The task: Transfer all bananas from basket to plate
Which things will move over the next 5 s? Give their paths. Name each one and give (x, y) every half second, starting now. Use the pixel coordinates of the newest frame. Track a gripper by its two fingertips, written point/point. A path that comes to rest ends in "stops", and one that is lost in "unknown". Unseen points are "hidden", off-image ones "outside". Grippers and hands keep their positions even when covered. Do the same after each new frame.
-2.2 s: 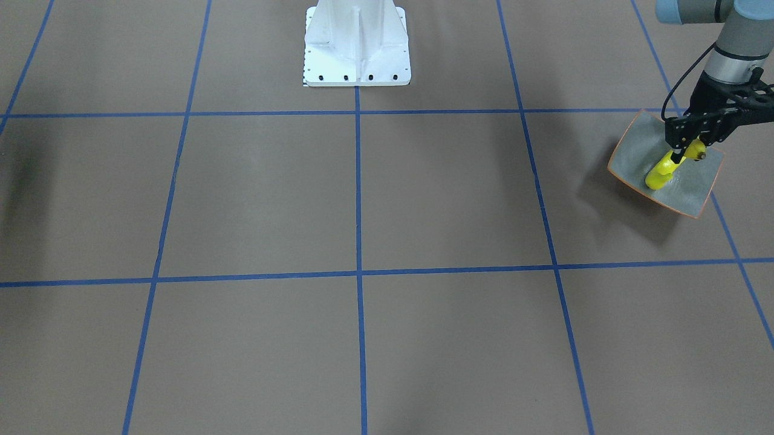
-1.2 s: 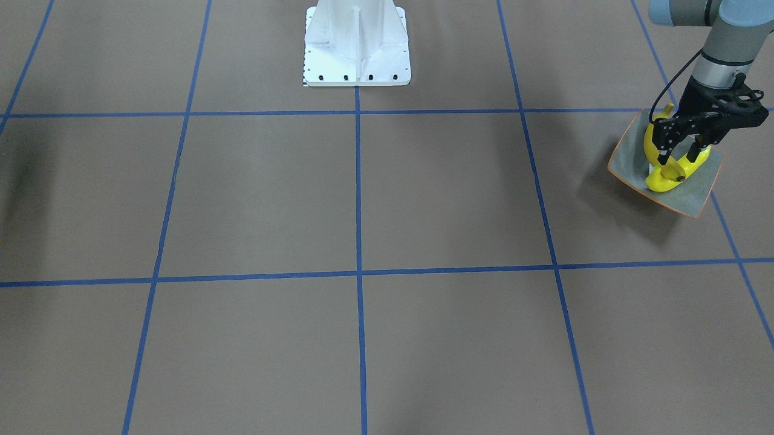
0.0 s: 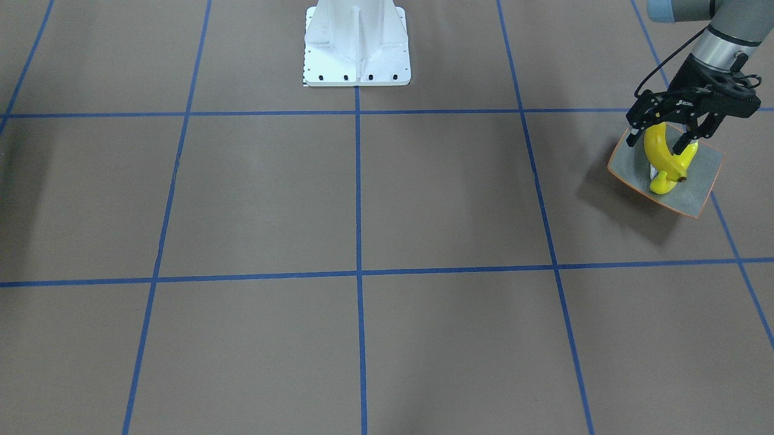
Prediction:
robot's left gripper: (674, 154)/(630, 146) (672, 153)/(629, 143) (672, 152)/(629, 142) (672, 151)/(629, 141) (672, 152)/(629, 142) (672, 152)/(628, 142) (672, 152)/(628, 142) (671, 152)/(628, 143) (669, 154)/(626, 144) (651, 165)/(608, 152) (597, 171)/(554, 152)

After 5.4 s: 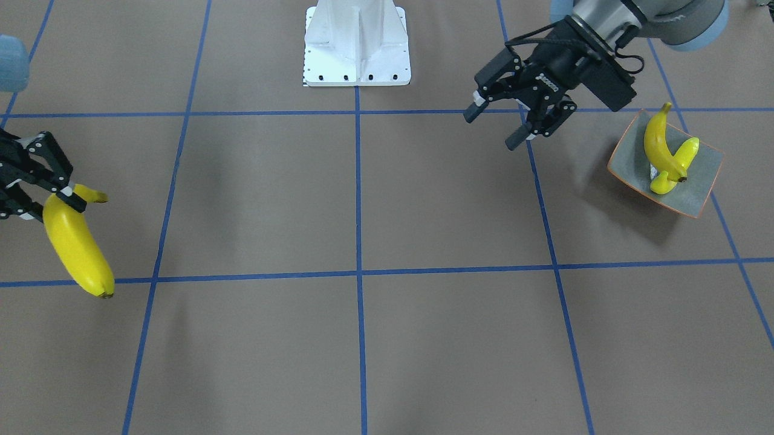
large yellow banana: (75, 240) (180, 211) (283, 181) (340, 137) (350, 121) (357, 107) (364, 102) (369, 108) (374, 115) (436, 120) (499, 126)
robot's left gripper: (511, 148)/(472, 122) (434, 119)/(396, 90) (402, 113)/(364, 87) (387, 114)/(350, 92) (385, 118)/(348, 96) (377, 122)/(343, 102) (360, 118)/(343, 108) (362, 122)/(345, 113) (372, 133)/(356, 125) (413, 138)/(399, 131) (499, 145)/(487, 141)
robot's right gripper: (81, 213)/(57, 228) (186, 186)/(166, 202) (288, 152)/(268, 169) (341, 114)/(322, 131) (361, 90)/(343, 107) (365, 80)/(347, 98) (367, 78)/(348, 96) (371, 57)/(338, 92) (316, 107)/(270, 143) (171, 208)/(116, 234) (45, 240)/outside

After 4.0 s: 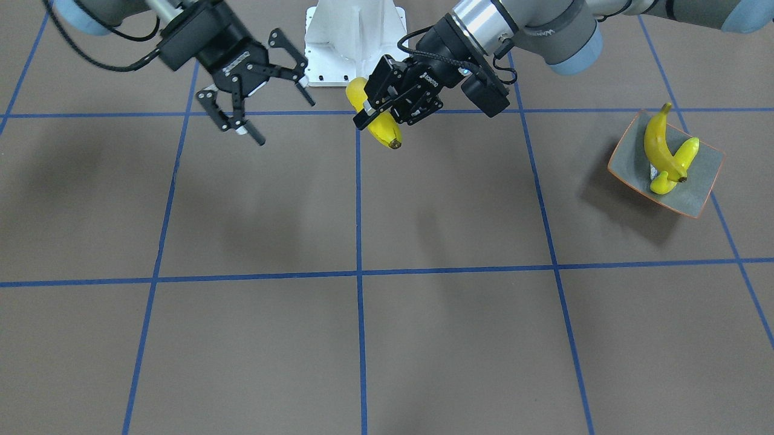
large yellow banana: (374, 115) (437, 120) (501, 127) (568, 144) (621, 152) (657, 151) (680, 143) (674, 151) (664, 151) (656, 148) (653, 151)
robot's left gripper: (373, 133)/(357, 125) (415, 137)/(401, 131) (501, 145)/(489, 142) (571, 162)/(558, 161) (622, 170)/(606, 171) (678, 164)/(658, 166) (700, 160)/(680, 165) (682, 168)/(661, 173) (679, 160)/(659, 168) (649, 148)/(631, 159) (654, 153)/(636, 164)
robot's right gripper: (312, 110)/(266, 146) (167, 210)/(111, 236) (43, 241)/outside outside outside stops

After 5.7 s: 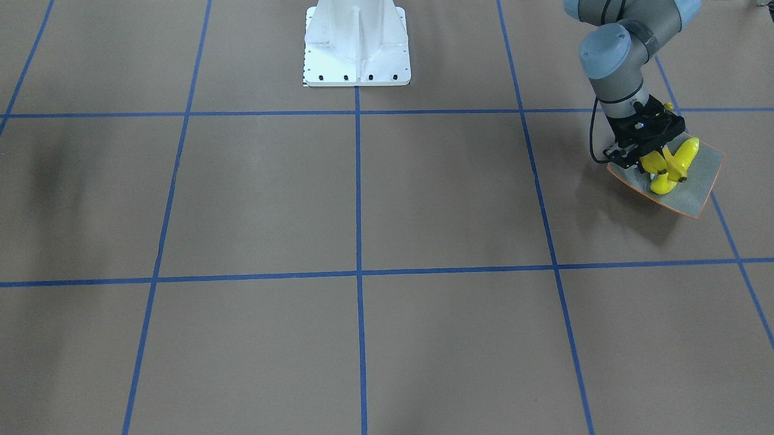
robot's left gripper: (660, 160)/(642, 171) (672, 156)/(637, 175) (654, 161)/(608, 179) (597, 154)/(550, 165) (568, 146)/(521, 153) (563, 139)/(516, 145) stops

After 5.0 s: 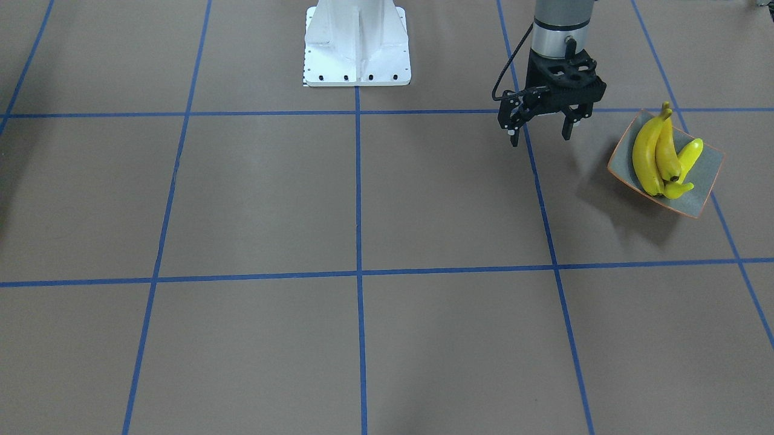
long yellow banana: hidden hidden hidden hidden (80, 195) (168, 178) (229, 160) (259, 141) (289, 121) (297, 112) (305, 102)
robot's left gripper: (563, 139)/(516, 145) (562, 139)/(515, 144) (554, 139)/(506, 143) (517, 133)/(468, 133) (449, 127)/(401, 109) (390, 93)/(348, 56) (356, 73)/(317, 31) (346, 73)/(304, 29) (349, 83)/(306, 41) (350, 92)/(307, 52) (349, 95)/(306, 55)
robot's right gripper: outside outside outside outside (101, 204)/(78, 206) (190, 188)/(170, 185) (243, 182)/(223, 175) (284, 166)/(265, 157) (295, 140)/(275, 130) (304, 121)/(284, 112) (315, 112)/(294, 104)

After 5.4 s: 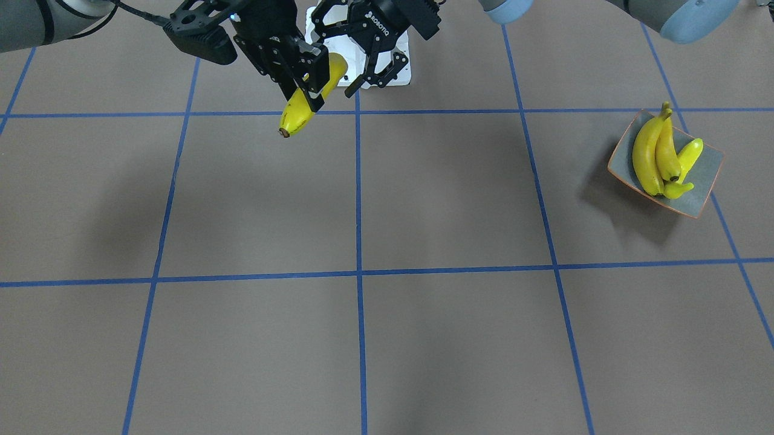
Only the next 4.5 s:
long yellow banana: (311, 94) (313, 97) (317, 100) (352, 115) (388, 130) (452, 137) (537, 138) (617, 139) (642, 137) (666, 136)
robot's left gripper: (344, 94)/(306, 60) (333, 91)/(312, 72) (333, 91)/(313, 73) (343, 99)/(323, 83) (388, 120)/(369, 108) (472, 131)/(453, 123) (570, 132)/(550, 125) (635, 133)/(615, 124) (690, 155)/(670, 143) (687, 138)/(672, 124)
robot's right gripper: (319, 108)/(298, 101) (321, 100)/(300, 94) (316, 100)/(275, 94) (245, 133)/(188, 129) (130, 191)/(60, 190) (8, 216)/outside outside outside stops

